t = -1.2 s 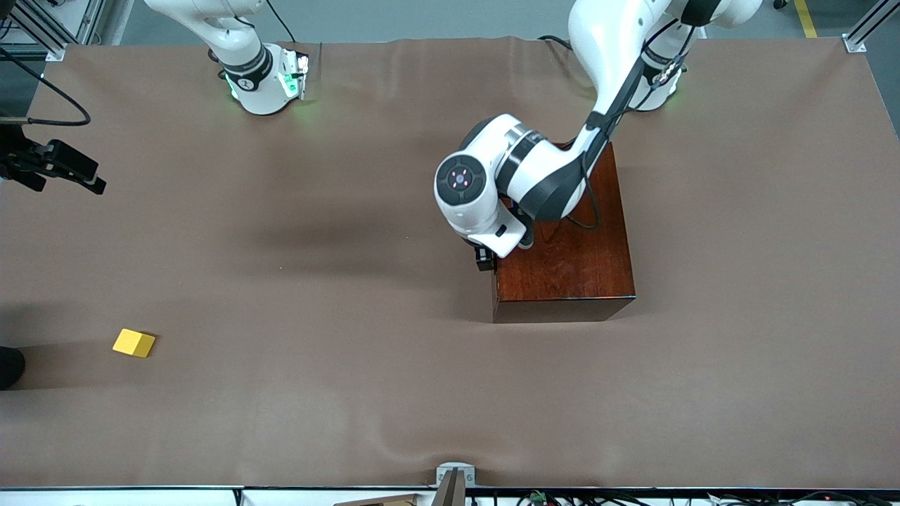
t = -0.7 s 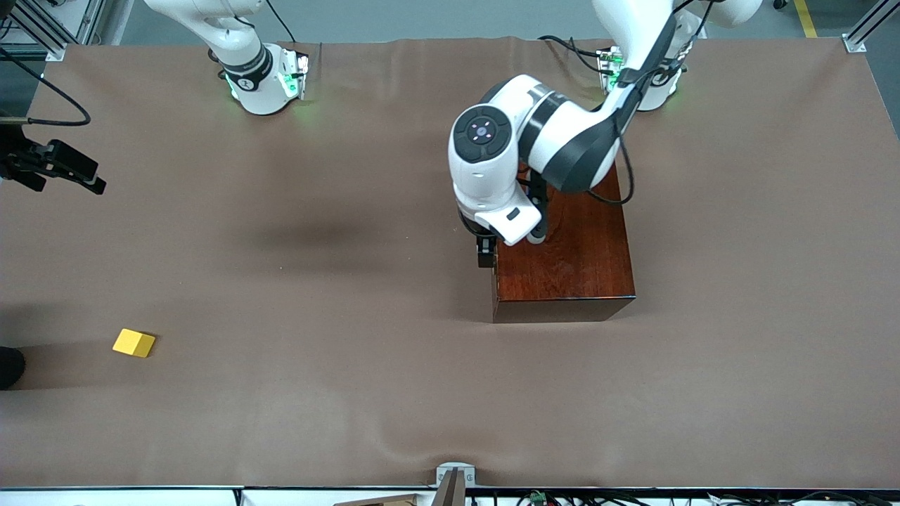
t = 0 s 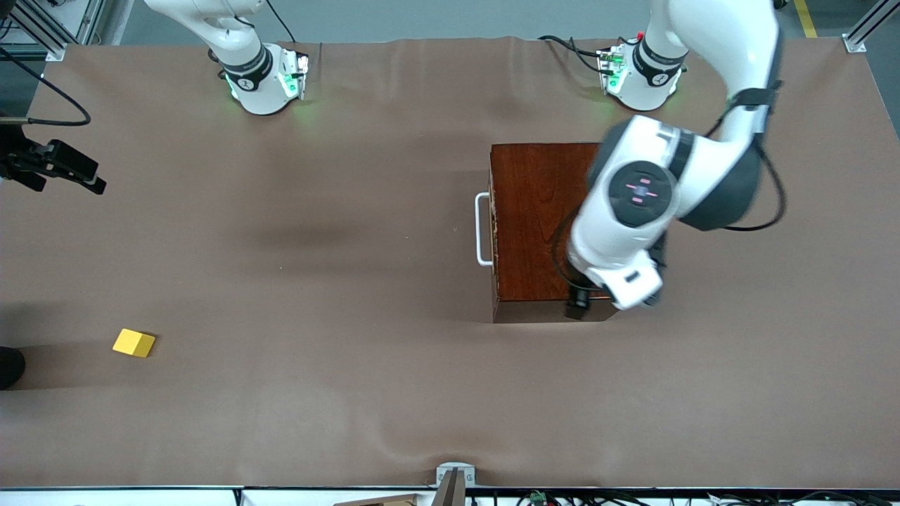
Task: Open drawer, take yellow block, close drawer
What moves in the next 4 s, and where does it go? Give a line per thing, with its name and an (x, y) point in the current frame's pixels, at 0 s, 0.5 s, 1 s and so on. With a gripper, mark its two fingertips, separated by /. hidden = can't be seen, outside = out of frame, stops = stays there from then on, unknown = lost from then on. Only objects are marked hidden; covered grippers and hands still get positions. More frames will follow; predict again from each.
robot's left gripper: (571, 306)/(578, 260) (659, 325)/(676, 281) (726, 271)/(757, 238) (747, 230)/(791, 213) (761, 192)/(814, 189) (753, 177)/(809, 180) stops

